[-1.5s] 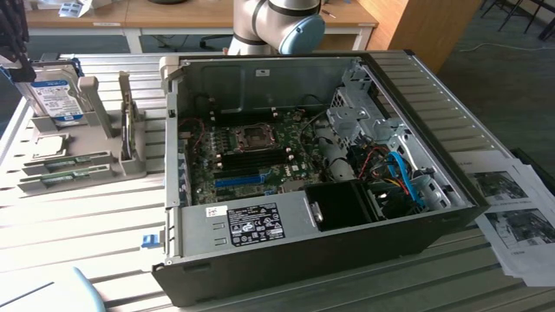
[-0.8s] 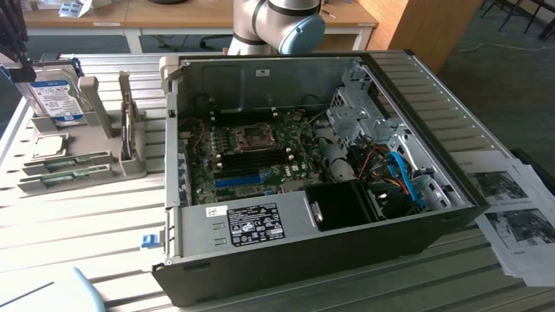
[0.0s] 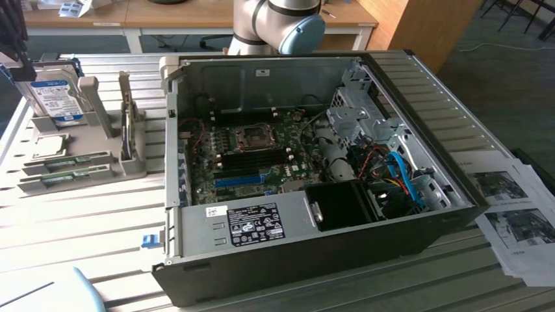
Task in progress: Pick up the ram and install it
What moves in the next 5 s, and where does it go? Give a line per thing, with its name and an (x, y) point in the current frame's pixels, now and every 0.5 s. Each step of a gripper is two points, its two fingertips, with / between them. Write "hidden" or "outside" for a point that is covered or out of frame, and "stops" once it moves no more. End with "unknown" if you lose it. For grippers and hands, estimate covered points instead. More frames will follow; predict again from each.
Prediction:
black robot gripper: (25, 81)/(27, 78) (26, 79)/(28, 76) (26, 79)/(28, 76) (26, 79)/(28, 76) (26, 80)/(28, 77) (28, 83)/(30, 80) (30, 87)/(31, 84) (32, 92)/(34, 88) (34, 97)/(36, 94) (38, 102)/(39, 99) (40, 107)/(42, 104)

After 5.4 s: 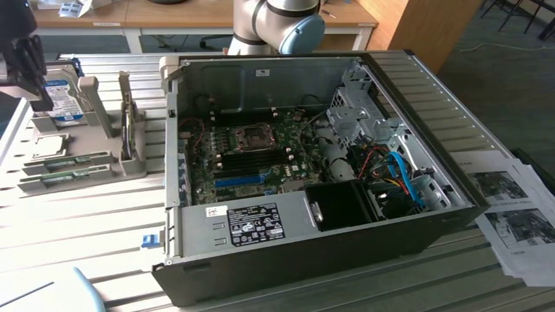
black robot gripper: (43, 111)/(44, 107) (44, 113)/(45, 109) (45, 115)/(47, 111) (46, 117)/(48, 113) (47, 119)/(49, 115) (47, 120)/(49, 117) stops

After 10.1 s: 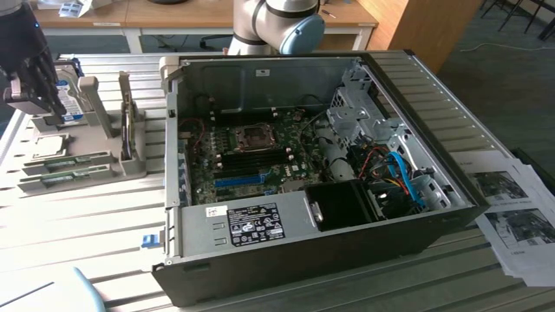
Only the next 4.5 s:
black robot gripper: (55, 125)/(56, 121) (55, 127)/(57, 123) (56, 129)/(58, 125) (57, 132)/(59, 128) (59, 135)/(60, 131) (60, 137)/(62, 133) (62, 139)/(64, 136) (63, 142)/(65, 138) (64, 144)/(65, 141) (65, 146)/(67, 143)

